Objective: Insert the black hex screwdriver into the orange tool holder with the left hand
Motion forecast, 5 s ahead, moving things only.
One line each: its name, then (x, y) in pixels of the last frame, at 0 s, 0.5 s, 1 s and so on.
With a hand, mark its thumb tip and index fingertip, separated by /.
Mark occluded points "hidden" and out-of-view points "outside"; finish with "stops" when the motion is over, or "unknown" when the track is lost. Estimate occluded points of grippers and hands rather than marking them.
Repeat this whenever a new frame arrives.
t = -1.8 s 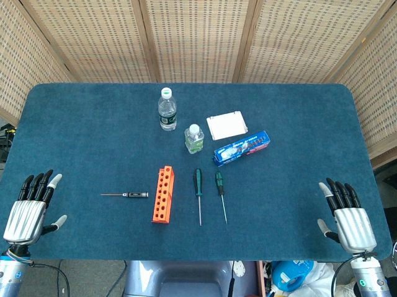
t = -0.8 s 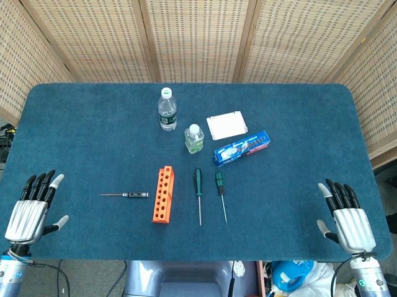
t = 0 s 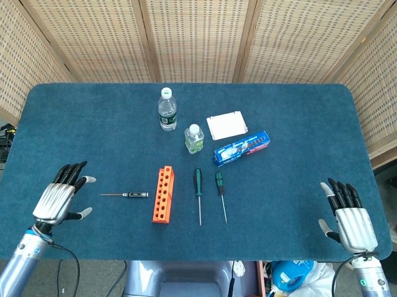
black hex screwdriver: (126, 195) (126, 195) (126, 195) (126, 195) (126, 195) (126, 195) (126, 194) (127, 189) (125, 176) (135, 171) (156, 172)
left robot hand: (91, 209)/(95, 180) (122, 200)/(125, 181) (138, 202)/(140, 187) (139, 200)/(141, 186) (139, 199)/(141, 187) (141, 199)/(143, 188) (144, 198)/(146, 189) (144, 192)/(144, 186) (136, 177)/(135, 170) (140, 172)/(138, 164) (158, 175)/(156, 167)

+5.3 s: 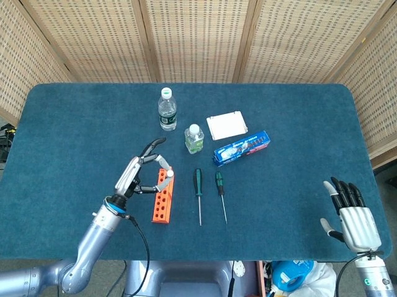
black hex screwdriver: (169, 175) (170, 176) (168, 176) (165, 177) (164, 180) (164, 181) (165, 181) (166, 181) stops
left robot hand: (171, 178)/(169, 170) (172, 179)/(170, 171) (169, 178)/(167, 170) (166, 179)/(164, 171) (164, 181)/(162, 173) (164, 183)/(162, 174) (166, 183)/(163, 174) (167, 183)/(165, 174) stops

